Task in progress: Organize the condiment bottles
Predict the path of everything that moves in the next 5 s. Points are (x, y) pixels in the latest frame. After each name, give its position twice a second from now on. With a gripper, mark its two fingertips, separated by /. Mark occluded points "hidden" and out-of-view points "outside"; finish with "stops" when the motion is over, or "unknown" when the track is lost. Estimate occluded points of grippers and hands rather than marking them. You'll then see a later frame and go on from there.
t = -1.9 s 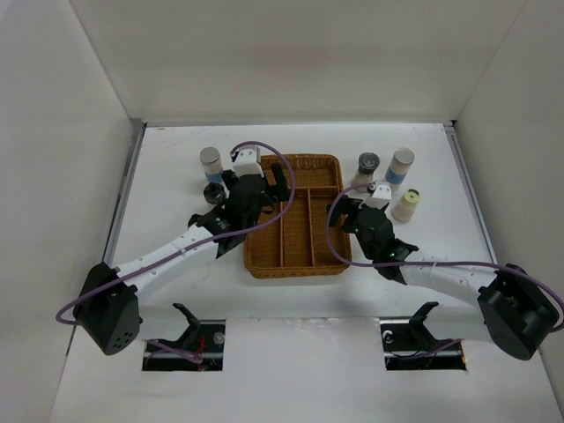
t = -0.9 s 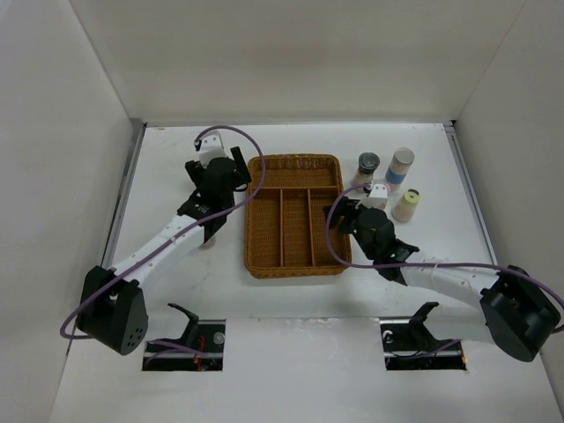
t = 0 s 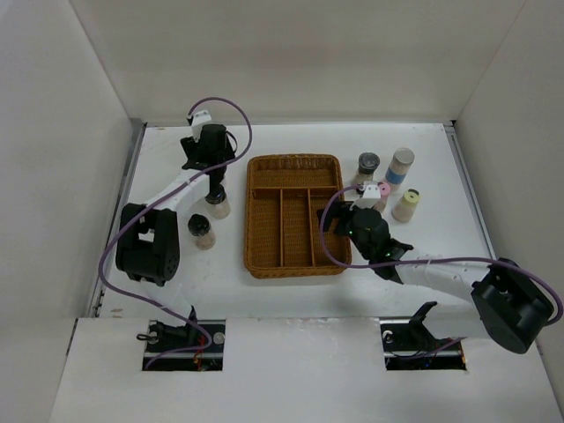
silver-lidded blue-label jar: hidden hidden (264, 148) (268, 163) (269, 167) stops
silver-lidded blue-label jar: (398, 169) (398, 169) (398, 169) (398, 169) (398, 169) (398, 169) (398, 169) (398, 169) (398, 169) (398, 168) (387, 141)
robot's left gripper: (199, 157)/(221, 150) (198, 153)/(217, 147) (238, 130)/(258, 127) (257, 146)/(276, 146) (258, 153)/(277, 152) (252, 152)/(282, 150) (228, 144)/(242, 141) (265, 204)/(273, 204) (274, 209)/(284, 210) stops
robot's right gripper: (318, 211)/(341, 210) (317, 211)/(341, 211) (318, 209)/(341, 209) (320, 205)/(343, 206) (321, 205)/(344, 205) (322, 204)/(345, 205) (337, 201)/(339, 201) (394, 150)/(415, 160) (397, 151)/(423, 163) (392, 154)/(414, 163) (409, 145)/(428, 154)

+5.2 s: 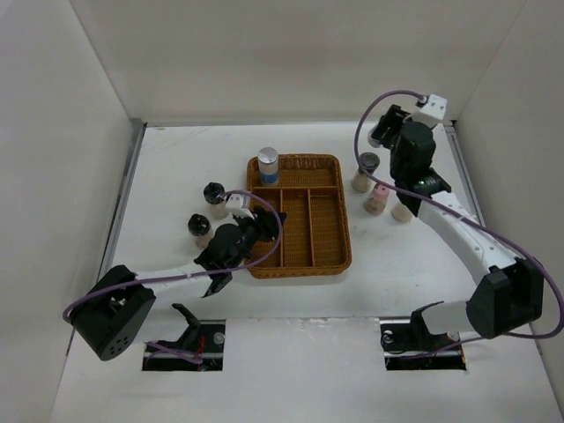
silver-lidded blue-label jar: (382, 131) (304, 155) (294, 167) stops
robot's left gripper: (274, 211)/(284, 212) (270, 209)/(281, 210) (272, 210)/(282, 210) (270, 210)/(282, 210) (267, 208)/(280, 208) (215, 199)/(243, 191) (185, 225)/(214, 213) (187, 225)/(210, 214) (190, 224)/(209, 215) (214, 193)/(236, 186) (253, 190)/(274, 188)
robot's right gripper: (382, 116)/(403, 124) (288, 150)/(307, 148) (287, 156)/(306, 155) (283, 157)/(307, 156) (301, 146)/(325, 146) (328, 203)/(343, 203) (320, 202)/(342, 202) (317, 205)/(339, 204) (318, 203)/(341, 202) (321, 199)/(346, 200) (326, 197)/(351, 199)

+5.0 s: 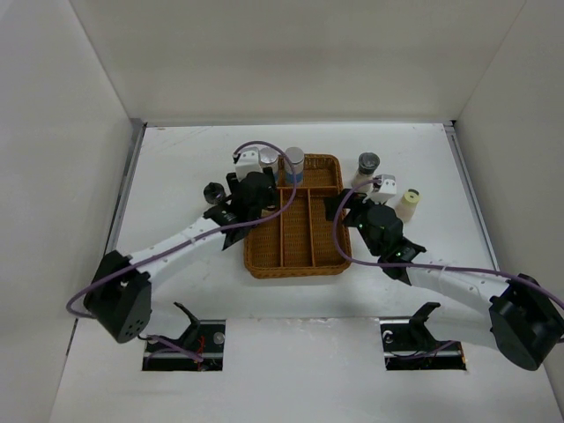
black-capped white spice bottle: (217, 200) (217, 200) (217, 200) hidden hidden hidden hidden (262, 219) (267, 217) stops
robot's left gripper: (250, 189)/(271, 187) (259, 188)/(279, 187) (249, 182)/(279, 179) (204, 197)/(232, 189) (203, 200)/(229, 192) (205, 196)/(225, 189) (208, 193)/(230, 187) (246, 208)/(268, 208) (254, 207)/(275, 207) (251, 205)/(279, 204) (242, 196)/(254, 195)

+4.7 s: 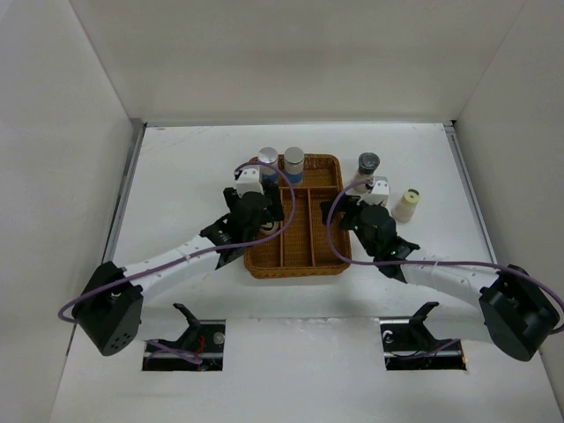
grey-topped grinder bottle: (365, 172) (365, 172) (365, 172) (365, 172) (365, 172) (361, 162) (311, 200) (278, 232) (267, 238) stops
robot's left gripper: (249, 201)/(278, 200) (230, 200)/(239, 198) (214, 217)/(223, 212) (217, 217)/(227, 212) stops
robot's right gripper: (322, 202)/(347, 204) (335, 197)/(347, 198) (365, 138)/(393, 146) (358, 157)/(385, 161) (358, 163)/(378, 165) (359, 152)/(380, 153) (299, 195)/(320, 188) (266, 226)/(286, 216) (251, 235)/(270, 224) (246, 237)/(271, 221) (294, 208)/(303, 205)

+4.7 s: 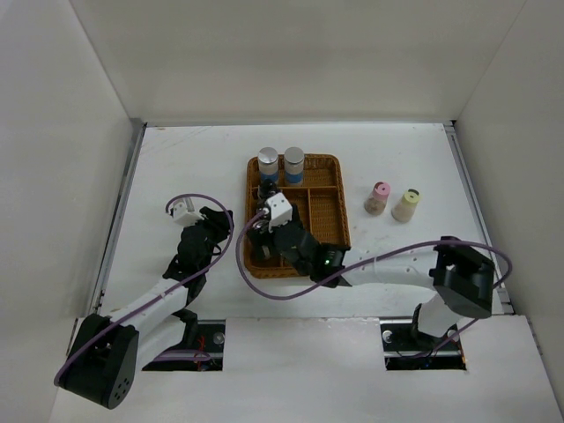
pink-capped bottle: (377, 198) (377, 198) (377, 198) (377, 197) (361, 192) (305, 189) (299, 198) stops
robot's right gripper: (251, 236)/(276, 220) (326, 187)/(334, 187) (374, 176)/(396, 182) (372, 182)/(390, 186) (353, 171)/(369, 172) (296, 180)/(311, 177) (287, 192)/(302, 188) (295, 181)/(320, 177) (404, 171)/(427, 183) (407, 187)/(424, 196) (389, 180)/(404, 186)

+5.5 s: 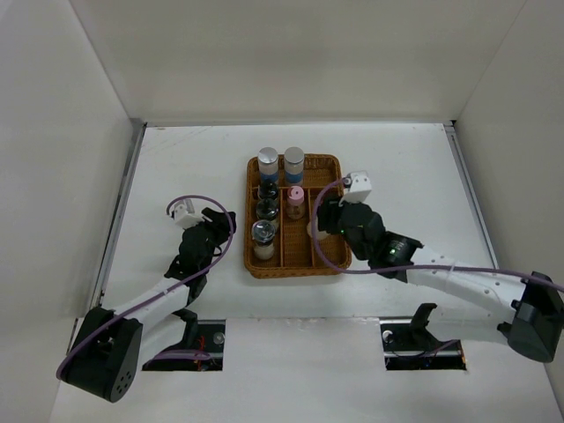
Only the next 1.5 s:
yellow-capped bottle: (320, 224) (295, 234) (295, 241) (295, 241)
robot's left gripper: (221, 219)/(232, 212) (215, 220)/(233, 209) (208, 223)/(231, 208) (202, 212)/(227, 196)
robot's right gripper: (317, 206)/(333, 204) (288, 219)/(303, 215) (280, 223)/(308, 214) (346, 196)/(374, 202)

